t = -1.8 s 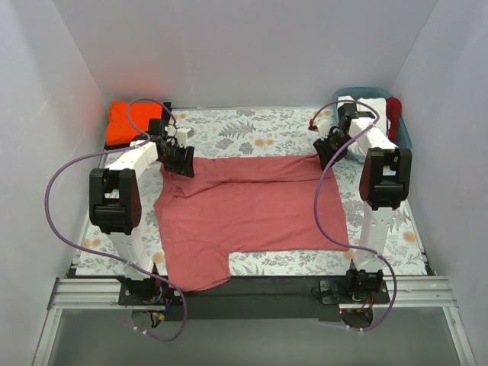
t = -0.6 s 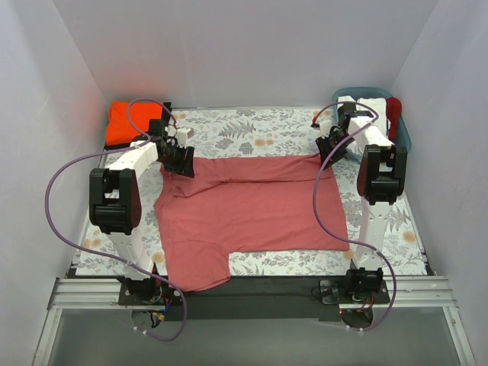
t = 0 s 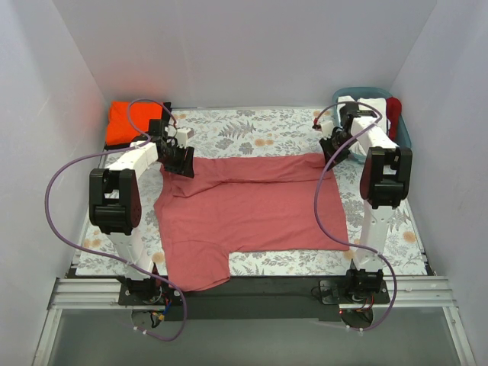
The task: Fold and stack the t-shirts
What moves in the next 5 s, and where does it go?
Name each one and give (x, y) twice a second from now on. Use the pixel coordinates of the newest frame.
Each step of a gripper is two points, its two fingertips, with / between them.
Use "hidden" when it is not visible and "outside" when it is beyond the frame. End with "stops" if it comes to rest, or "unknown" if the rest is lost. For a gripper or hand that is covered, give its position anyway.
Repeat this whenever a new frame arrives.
dusty pink t-shirt: (242, 213) (242, 213) (242, 213) (242, 213) (242, 213) (242, 213) (242, 213) (242, 213) (242, 213) (242, 213) (241, 202)
robot's left gripper: (190, 177)/(198, 173) (190, 178)/(198, 174) (189, 178)/(198, 173) (185, 183)/(193, 180) (188, 199)/(188, 199) (191, 188)/(204, 185) (211, 184)/(223, 178) (216, 187)/(226, 182) (223, 199)/(229, 197) (193, 175)/(197, 173) (186, 172)/(188, 171)
robot's right gripper: (328, 169)/(328, 169) (332, 169)/(336, 167) (331, 178)/(335, 176) (332, 178)/(336, 176) (333, 175)/(337, 173) (334, 174)/(338, 172) (333, 174)/(337, 172) (333, 174)/(337, 172) (331, 173)/(335, 171) (316, 163)/(319, 161) (319, 165)/(322, 163)

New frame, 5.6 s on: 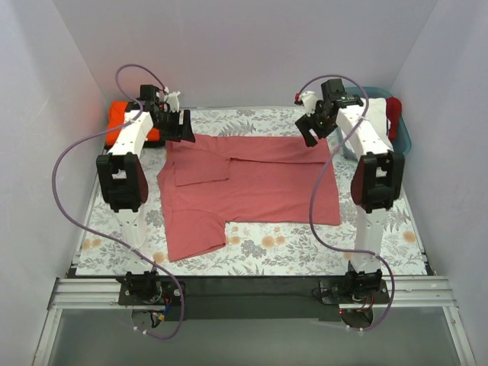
dusty pink t-shirt: (239, 188) (239, 188) (239, 188) (239, 188) (239, 188) (239, 188) (239, 189) (238, 191) (242, 185) (245, 177) (245, 174)
robot's left gripper: (187, 144)/(199, 134) (177, 188)/(191, 183) (178, 201)/(192, 195) (177, 209)/(191, 204) (173, 238)/(184, 238) (174, 225)/(182, 229) (171, 232)/(175, 235) (171, 236)/(171, 236) (170, 221)/(170, 221) (176, 191)/(176, 191) (178, 186)/(178, 186)
robot's right gripper: (306, 144)/(321, 132) (323, 209)/(329, 198) (333, 229)/(338, 219) (333, 227)/(336, 219) (335, 221)/(335, 221) (335, 220)/(335, 220) (335, 220)/(335, 220) (337, 220)/(337, 220) (345, 208)/(345, 208) (341, 187)/(341, 187) (337, 176)/(337, 176)

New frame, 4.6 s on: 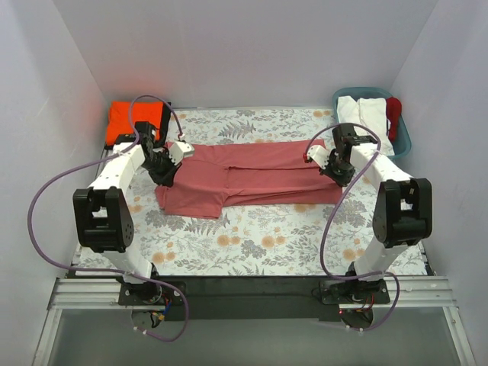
robot's left gripper: (176, 190)/(176, 190) (178, 185)/(178, 185) (175, 184)/(175, 184) (172, 180)/(178, 180) (155, 189)/(164, 184) (162, 195)/(168, 191) (170, 214)/(177, 207) (173, 216)/(181, 208) (173, 210)/(180, 202) (176, 208)/(180, 203) (178, 201)/(178, 201)
robot's right gripper: (341, 185)/(341, 185) (337, 175)/(337, 175) (335, 170)/(335, 170) (334, 168)/(336, 163) (331, 178)/(335, 173) (326, 188)/(330, 184) (271, 187)/(276, 182) (231, 211)/(237, 206) (216, 208)/(224, 203) (214, 204)/(219, 202) (216, 203)/(216, 203)

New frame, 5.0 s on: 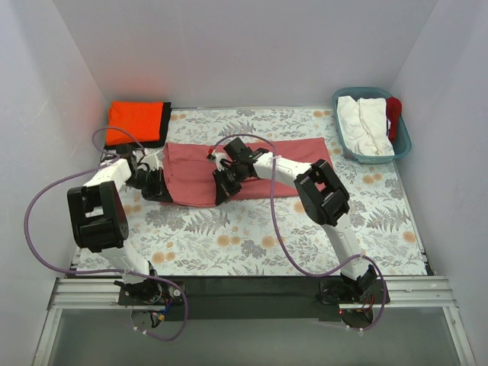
robot's left gripper: (178, 199)/(178, 199) (177, 165)/(177, 165) (183, 147)/(183, 147) (184, 141)/(184, 141) (185, 143)/(185, 143) (187, 154)/(187, 154) (183, 158)/(183, 158) (180, 174)/(182, 171) (183, 161)/(188, 157) (197, 184)/(200, 182) (197, 159)/(200, 157)
robot's right gripper: (216, 203)/(216, 203) (214, 183)/(214, 183) (218, 171)/(218, 171) (221, 164)/(221, 164) (222, 166)/(222, 166) (223, 165)/(223, 165) (227, 173)/(227, 173) (229, 174)/(231, 173) (274, 154)/(278, 152) (309, 163)/(312, 161) (308, 199)/(310, 197)

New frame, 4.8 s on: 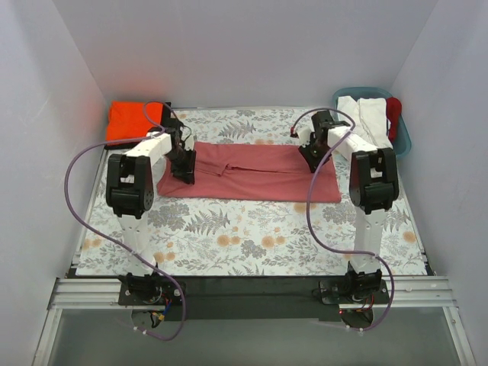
dusty pink t-shirt: (249, 172) (245, 178) (244, 181) (243, 186) (240, 190) (238, 191) (238, 190) (240, 187) (241, 180) stops
robot's left gripper: (195, 183)/(198, 181) (198, 141)/(203, 137) (206, 140)/(206, 139) (208, 157)/(208, 157) (229, 147)/(229, 147) (223, 136)/(223, 136) (226, 143)/(227, 142) (225, 157)/(225, 157) (226, 154)/(226, 154) (219, 153)/(232, 140) (202, 122)/(218, 121)
robot's right gripper: (312, 172)/(315, 170) (293, 205)/(295, 202) (298, 197)/(299, 196) (294, 210)/(295, 210) (257, 249)/(258, 248) (266, 151)/(266, 150) (266, 152)/(266, 152) (268, 152)/(268, 152) (268, 143)/(268, 143) (267, 139)/(279, 132) (268, 119)/(285, 92)

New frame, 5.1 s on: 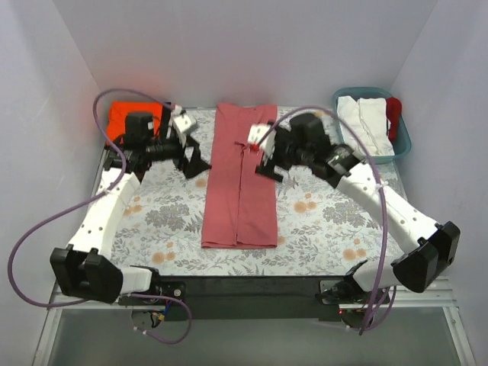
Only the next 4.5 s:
dusty pink t-shirt: (241, 178) (241, 178) (241, 178) (241, 178) (241, 177) (243, 173) (244, 173) (245, 172) (246, 167) (246, 165)
robot's left gripper: (203, 158)/(217, 162) (200, 245)/(206, 259) (205, 245)/(209, 259) (205, 247)/(209, 259) (211, 250)/(211, 250) (217, 228)/(217, 228) (213, 241)/(213, 241) (217, 193)/(217, 193) (220, 176)/(220, 176) (220, 170)/(220, 170)
robot's right gripper: (260, 167)/(269, 138) (276, 250)/(272, 231) (271, 253)/(266, 237) (265, 246)/(264, 240) (264, 240)/(264, 240) (266, 229)/(266, 229) (267, 239)/(267, 239) (272, 195)/(272, 195) (269, 172)/(269, 172) (269, 167)/(269, 167)

